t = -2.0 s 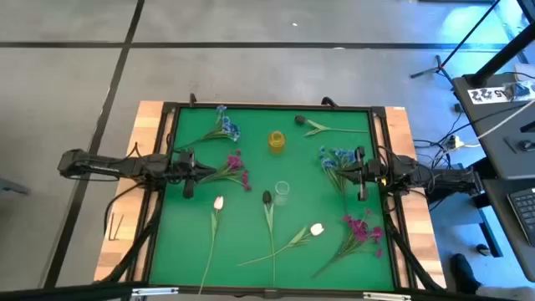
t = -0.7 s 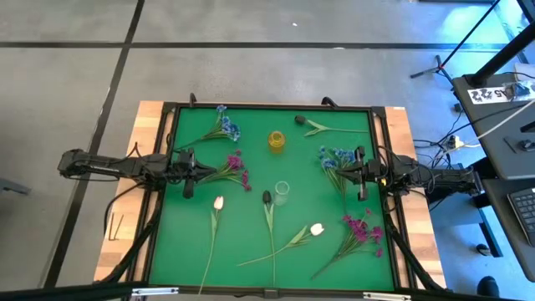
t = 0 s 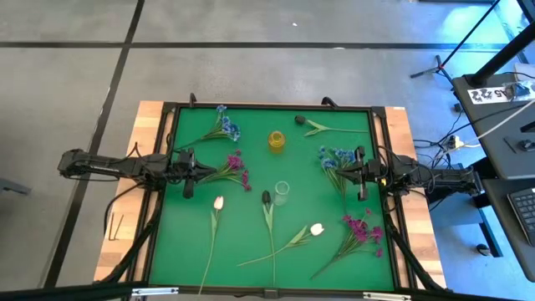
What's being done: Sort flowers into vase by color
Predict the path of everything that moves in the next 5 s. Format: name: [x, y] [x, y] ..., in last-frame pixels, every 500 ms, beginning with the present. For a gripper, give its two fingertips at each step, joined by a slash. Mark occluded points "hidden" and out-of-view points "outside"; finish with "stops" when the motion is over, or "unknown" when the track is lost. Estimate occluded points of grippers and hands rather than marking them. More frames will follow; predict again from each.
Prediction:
robot's right gripper: [335, 173]/[335, 172] [335, 173]/[335, 172] [335, 173]/[335, 172] [335, 173]/[335, 172] [335, 173]/[335, 172] [335, 173]/[335, 172] [337, 164]/[337, 163] [343, 155]/[343, 155] [340, 147]/[341, 146] [335, 165]/[335, 164] [343, 182]/[345, 180]

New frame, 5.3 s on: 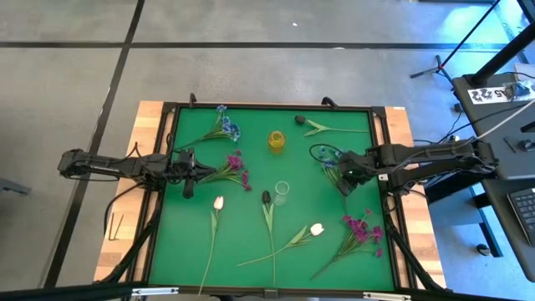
blue flower bunch: [338, 167] [338, 167] [338, 167] [330, 164] [320, 159] [309, 148] [299, 130] [295, 123] [298, 130] [296, 138] [292, 147]
robot's right gripper: [343, 185]/[351, 179] [338, 191]/[348, 186] [339, 191]/[348, 185] [335, 185]/[338, 182] [331, 182]/[331, 182] [323, 163]/[324, 163] [306, 143]/[306, 142] [293, 147]/[293, 146] [295, 154]/[295, 153] [288, 164]/[288, 164] [288, 165]/[288, 165]

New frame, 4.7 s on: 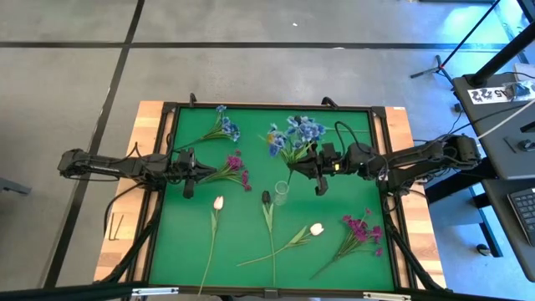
blue flower bunch: [294, 142] [290, 150] [284, 158] [279, 166] [270, 176] stops
white tulip: [294, 242] [294, 242] [294, 242] [294, 242] [294, 242] [294, 242] [294, 242] [294, 242] [294, 242] [305, 231] [317, 218]
robot's right gripper: [288, 165]/[287, 165] [284, 171]/[284, 170] [281, 170]/[281, 169] [281, 179]/[280, 168] [293, 178]/[294, 165] [310, 193]/[308, 181] [314, 229]/[313, 217] [305, 249]/[303, 236] [305, 243]/[303, 230] [313, 231]/[312, 223] [331, 207]/[331, 205]

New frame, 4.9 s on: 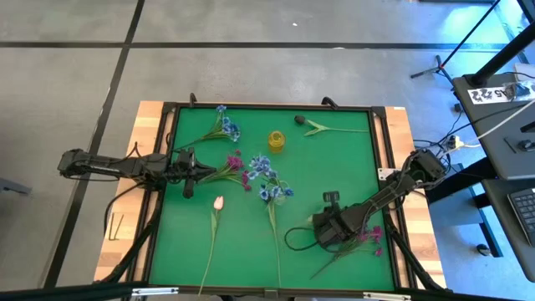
white tulip: [316, 220] [320, 208] [324, 196] [323, 195] [322, 194] [324, 192] [328, 188] [328, 184] [328, 184] [329, 182] [331, 176]
robot's right gripper: [328, 214]/[327, 212] [339, 195]/[338, 190] [345, 183]/[345, 171] [329, 197]/[336, 184] [318, 204]/[323, 191] [326, 196]/[330, 183] [343, 180]/[347, 167] [339, 178]/[346, 167] [321, 188]/[332, 182] [324, 190]/[335, 186] [328, 178]/[340, 175]

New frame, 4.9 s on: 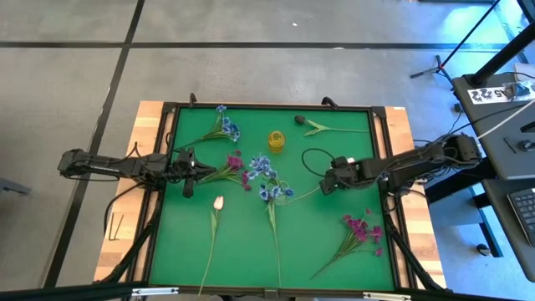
white tulip: [329, 180] [336, 163] [324, 161] [324, 162] [327, 165] [337, 178] [342, 183] [343, 183] [344, 181] [344, 177] [339, 168]
robot's right gripper: [327, 182]/[339, 178] [329, 168]/[341, 165] [319, 166]/[329, 162] [314, 166]/[320, 155] [319, 178]/[324, 167] [335, 193]/[339, 181] [333, 182]/[344, 175] [338, 186]/[351, 182] [341, 185]/[354, 183] [344, 181]/[350, 180] [338, 174]/[339, 174]

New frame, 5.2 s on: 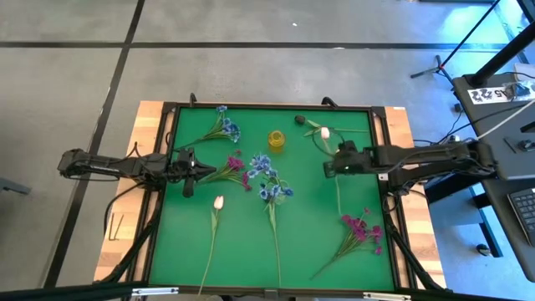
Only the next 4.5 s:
white tulip: [333, 162] [315, 143] [311, 137] [311, 134] [310, 134] [309, 136] [306, 139] [295, 145] [290, 155] [285, 164]
robot's left gripper: [216, 170]/[216, 170] [216, 170]/[216, 170] [215, 167]/[215, 167] [215, 166]/[215, 166] [214, 163]/[214, 163] [210, 152]/[210, 152] [212, 154]/[212, 158] [217, 153]/[217, 158] stops
robot's right gripper: [331, 164]/[331, 164] [311, 148]/[311, 148] [306, 145]/[306, 145] [306, 145]/[306, 145] [307, 144]/[307, 144] [299, 148]/[299, 148] [295, 151]/[295, 151] [288, 156]/[288, 155] [288, 164]/[288, 164] [282, 170]/[282, 170]

